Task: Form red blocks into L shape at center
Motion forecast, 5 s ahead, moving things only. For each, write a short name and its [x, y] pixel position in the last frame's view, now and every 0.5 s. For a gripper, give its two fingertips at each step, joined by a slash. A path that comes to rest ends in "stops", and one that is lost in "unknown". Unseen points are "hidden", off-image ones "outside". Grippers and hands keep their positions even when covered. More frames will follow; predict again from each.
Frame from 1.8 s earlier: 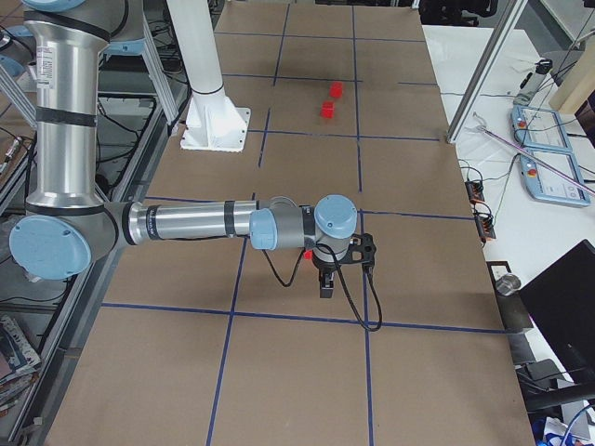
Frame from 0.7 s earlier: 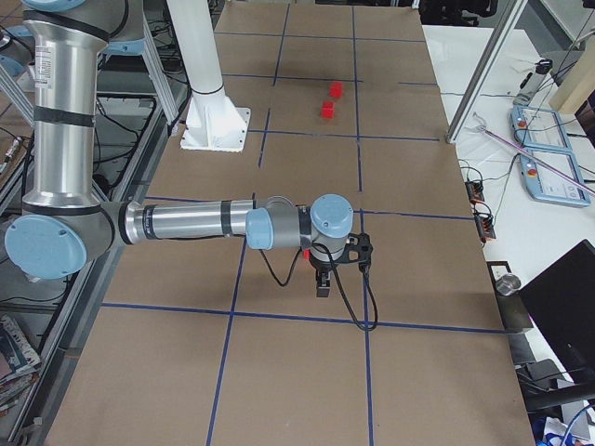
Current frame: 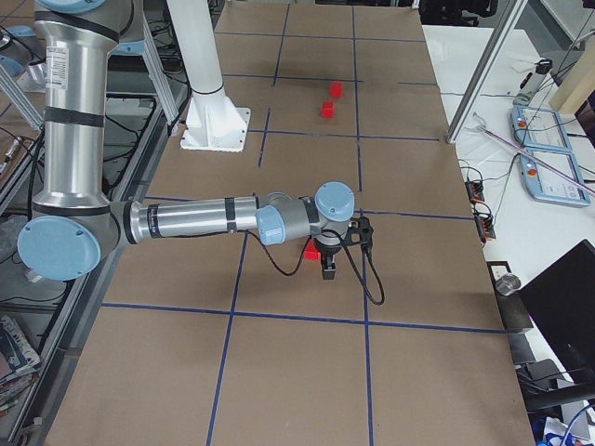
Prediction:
red block: [311, 250] [311, 250] [311, 250] [311, 250] [311, 250] [311, 250] [312, 249] [315, 207] [318, 166] [321, 126] [317, 127]
robot's right gripper: [324, 245]/[327, 274] [330, 219]/[330, 245] [327, 225]/[324, 249] [320, 232]/[317, 256] [318, 233]/[316, 256] [314, 236]/[311, 258] [313, 240]/[311, 253] [325, 192]/[325, 205] [322, 138]/[321, 148] [320, 120]/[318, 129] [319, 121]/[317, 130]

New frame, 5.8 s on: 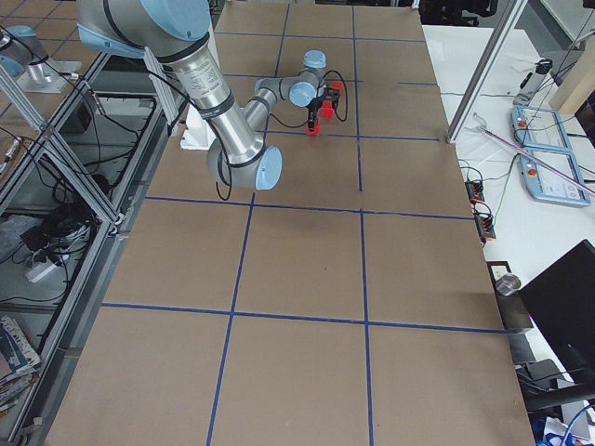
robot's left gripper: outside outside outside outside [343, 8]/[339, 12] [340, 37]/[337, 42] [329, 69]/[327, 77] [327, 86]/[325, 97] [328, 97]/[327, 109] [329, 104]/[328, 113] [332, 109]/[332, 116]
robot's right gripper: [313, 123]/[311, 131] [313, 124]/[312, 133] [315, 120]/[313, 133] [326, 111]/[324, 126] [336, 115]/[332, 133] [336, 133]/[333, 154] [333, 162]/[333, 184] [327, 182]/[326, 206] stops

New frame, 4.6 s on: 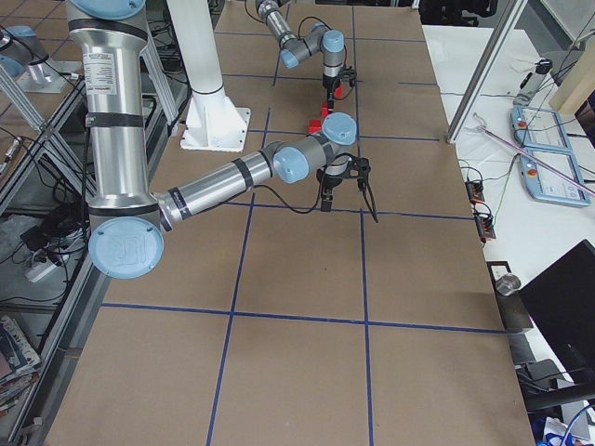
red block: [327, 110] [333, 113] [331, 119] [329, 124] [328, 126] stops
robot's left gripper: [329, 105]/[329, 113] [334, 112]/[335, 119] [336, 119]/[336, 126] [330, 122]/[330, 130] [329, 123]/[329, 130] [328, 123]/[328, 131] [327, 124]/[327, 131] [327, 124]/[327, 131] [327, 124]/[326, 132] [326, 122]/[326, 132] [330, 114]/[331, 127]

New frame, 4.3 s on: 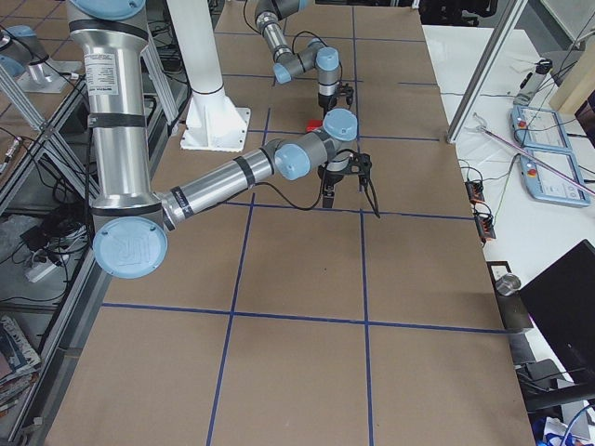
red block: [336, 89] [336, 89] [336, 89] [336, 89] [336, 89] [337, 88] [339, 86] [341, 84] [337, 87] [329, 92] [326, 100]
robot's left gripper: [326, 124]/[326, 132] [327, 119]/[327, 131] [340, 99]/[340, 111] [351, 72]/[348, 83] [344, 71]/[341, 82] [336, 77]/[333, 88] [335, 81]/[333, 91] [338, 84]/[336, 90] [339, 74]/[342, 80] [324, 88]/[334, 92] [319, 100]/[331, 101]

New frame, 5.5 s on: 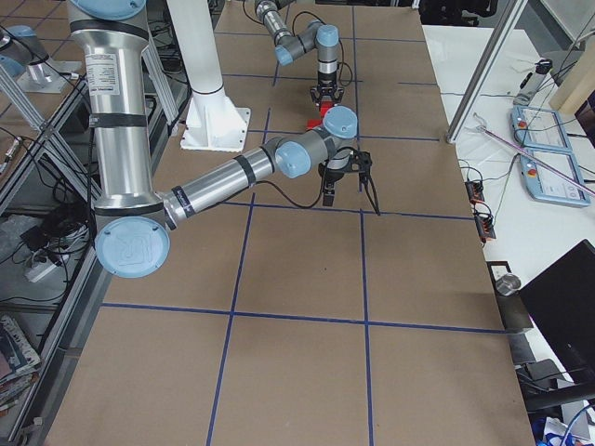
robot's left gripper: [319, 109]/[331, 109] [318, 114]/[330, 114] [316, 119]/[328, 118] [316, 120]/[328, 119] [317, 120]/[329, 119] [318, 120]/[329, 119] [314, 118]/[333, 117] [315, 115]/[335, 114] [320, 97]/[340, 98] [327, 76]/[344, 81] [332, 60]/[343, 68]
robot's right gripper: [328, 180]/[326, 204] [328, 179]/[326, 203] [327, 179]/[326, 203] [327, 179]/[326, 203] [328, 179]/[326, 203] [328, 179]/[326, 203] [328, 179]/[326, 203] [328, 179]/[326, 203] [328, 180]/[326, 204] [333, 186]/[331, 211] [338, 198]/[337, 224]

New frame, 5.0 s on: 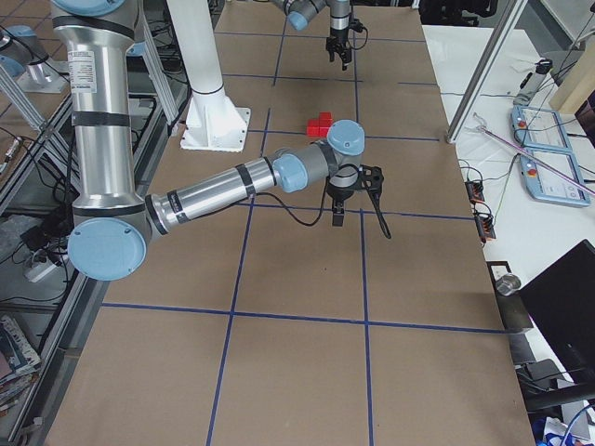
robot's left gripper: [331, 61]/[343, 69] [345, 35]/[349, 45] [350, 4]/[348, 13] outside outside stops
robot's right gripper: [338, 197]/[337, 223] [340, 215]/[340, 243] [342, 240]/[343, 269] [341, 250]/[341, 280] [344, 247]/[346, 278] [343, 241]/[343, 271] [337, 235]/[338, 264] [331, 236]/[332, 265] stops

